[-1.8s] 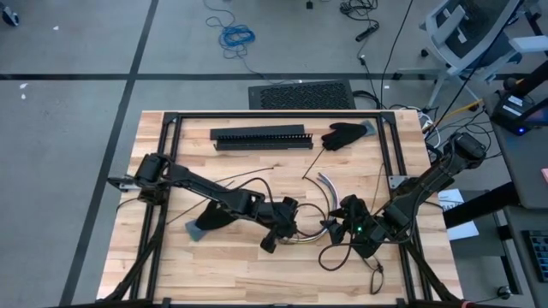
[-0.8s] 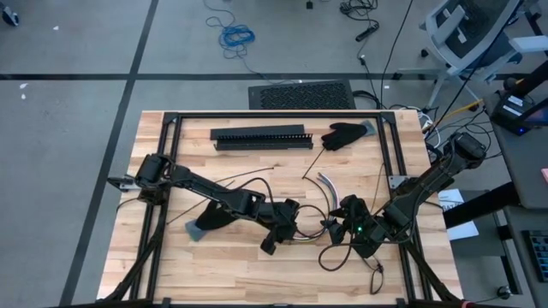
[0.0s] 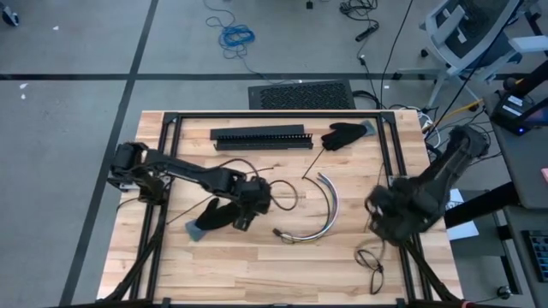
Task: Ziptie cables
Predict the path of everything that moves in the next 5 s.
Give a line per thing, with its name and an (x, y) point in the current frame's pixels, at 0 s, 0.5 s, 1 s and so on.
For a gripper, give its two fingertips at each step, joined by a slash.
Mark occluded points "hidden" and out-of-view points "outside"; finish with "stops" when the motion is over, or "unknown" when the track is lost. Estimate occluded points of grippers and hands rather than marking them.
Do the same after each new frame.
robot's left gripper: (263, 206)/(259, 213) (257, 207)/(255, 216) (252, 210)/(250, 218) (251, 202)/(252, 211) (248, 213)/(249, 222) (250, 214)/(251, 223) (266, 216)/(267, 225) (275, 230)/(274, 239) (281, 237)/(279, 245) (287, 240)/(285, 249) (286, 235)/(284, 243)
robot's right gripper: (371, 211)/(379, 199) (341, 273)/(349, 269) (314, 250)/(322, 248) (339, 245)/(345, 242) (343, 242)/(349, 238) (369, 210)/(375, 206) (352, 218)/(356, 214) (350, 225)/(353, 221) stops

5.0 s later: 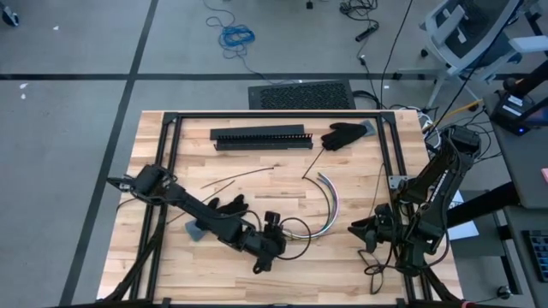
black zip tie: (301, 237) (301, 237) (301, 237) (301, 237) (301, 237) (301, 237) (301, 236) (303, 233) (305, 230) (307, 228) (309, 224)
robot's left gripper: (286, 235)/(284, 243) (292, 215)/(289, 221) (293, 226)/(288, 230) (293, 226)/(289, 230) (293, 227)/(289, 231) (291, 228)/(291, 228) (291, 229)/(291, 229) (296, 226)/(296, 226) (299, 222)/(299, 222) (299, 219)/(299, 219) (303, 215)/(303, 215)
robot's right gripper: (348, 227)/(351, 223) (348, 228)/(351, 225) (348, 229)/(351, 225) (348, 230)/(350, 227) (347, 230)/(350, 227) (346, 231)/(349, 228) (338, 233)/(342, 227) (337, 218)/(339, 205) (329, 223)/(328, 210) (353, 213)/(358, 201) (340, 233)/(348, 224)

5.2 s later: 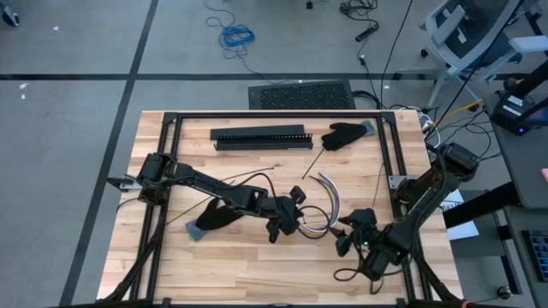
black zip tie: (311, 222) (311, 222) (311, 220) (312, 218) (314, 215) (314, 215) (314, 214) (314, 210) stops
robot's left gripper: (302, 214)/(302, 214) (304, 214)/(304, 214) (305, 212)/(305, 212) (307, 209)/(307, 209) (308, 208)/(308, 208) (308, 207)/(308, 207) (308, 206)/(308, 206) (309, 202)/(309, 202) stops
robot's right gripper: (330, 226)/(338, 219) (313, 222)/(321, 213) (318, 224)/(326, 216) (327, 214)/(332, 210) (327, 213)/(330, 210) (307, 234)/(310, 226) (335, 213)/(336, 206) (331, 202)/(332, 197) (322, 208)/(323, 202) (320, 212)/(321, 206) (321, 215)/(323, 202)

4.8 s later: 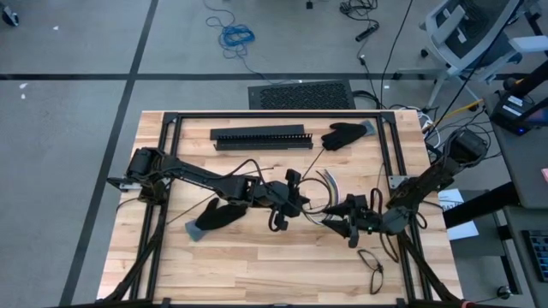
black zip tie: (314, 209) (314, 207) (314, 205) (315, 204) (315, 204) (319, 202) (323, 201) (325, 200) (325, 198) (325, 196) (322, 201)
robot's left gripper: (308, 199)/(308, 199) (309, 198)/(309, 198) (309, 196)/(309, 196) (309, 196)/(309, 196) (306, 198)/(306, 198) (301, 203)/(301, 203) (298, 214)/(298, 214) (297, 226)/(297, 226) (295, 233)/(295, 233) (294, 223)/(294, 223) (297, 212)/(297, 212)
robot's right gripper: (322, 220)/(322, 210) (322, 206)/(326, 195) (324, 202)/(325, 198) (325, 200)/(325, 199) (325, 199)/(325, 199) (326, 197)/(326, 197) (329, 194)/(329, 194) (329, 192)/(329, 192) (334, 185)/(334, 185) (334, 181)/(334, 181) (333, 185)/(336, 178)

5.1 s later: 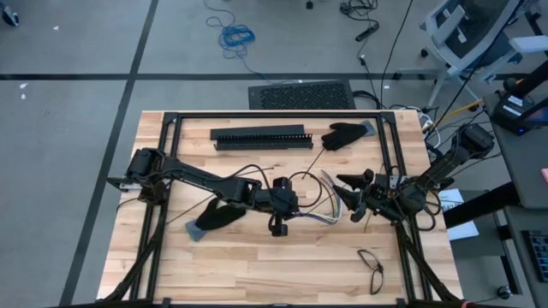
multicolored wire bundle: (324, 206) (324, 206) (322, 202) (319, 193) (316, 190) (314, 189) (311, 188) (302, 183) (291, 186) (286, 180) (289, 181)
black zip tie: (322, 203) (324, 208) (323, 204) (323, 197) (324, 192) (321, 190) (319, 186) (307, 179) (298, 172) (297, 165) (300, 164)
robot's left gripper: (297, 211)/(297, 211) (295, 209)/(295, 209) (295, 208)/(295, 208) (294, 186)/(294, 186) (296, 187)/(296, 187) (294, 186)/(294, 186) (293, 183)/(293, 183) (282, 177)/(282, 177) (272, 165)/(272, 165) (276, 159)/(276, 159) (283, 163)/(283, 163)
robot's right gripper: (333, 185)/(337, 175) (350, 163)/(357, 151) (360, 192)/(368, 174) (350, 185)/(359, 172) (318, 200)/(323, 190) (302, 195)/(308, 182) (312, 187)/(317, 180) (299, 156)/(298, 151) (288, 174)/(288, 165) (288, 171)/(288, 165) (284, 170)/(285, 163)

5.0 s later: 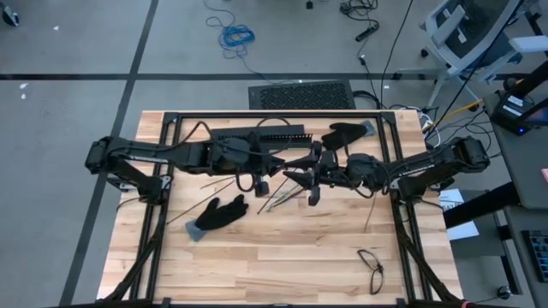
black zip tie: (300, 164) (298, 163) (297, 162) (296, 160) (297, 160) (295, 160) (299, 153) (295, 157) (302, 146) (295, 147) (288, 150)
robot's left gripper: (283, 163)/(283, 163) (280, 159)/(280, 159) (279, 159)/(279, 159) (279, 155)/(279, 155) (282, 156)/(282, 156) (282, 156)/(282, 156) (279, 160)/(279, 160) (275, 168)/(275, 168) (275, 166)/(275, 166) (283, 157)/(283, 157) (284, 174)/(284, 174)
robot's right gripper: (284, 170)/(285, 163) (285, 167)/(286, 160) (286, 166)/(288, 159) (287, 165)/(287, 161) (287, 165)/(287, 160) (287, 162)/(287, 161) (287, 162)/(287, 162) (287, 160)/(287, 160) (289, 152)/(289, 152) (289, 154)/(289, 154) (281, 159)/(281, 159)

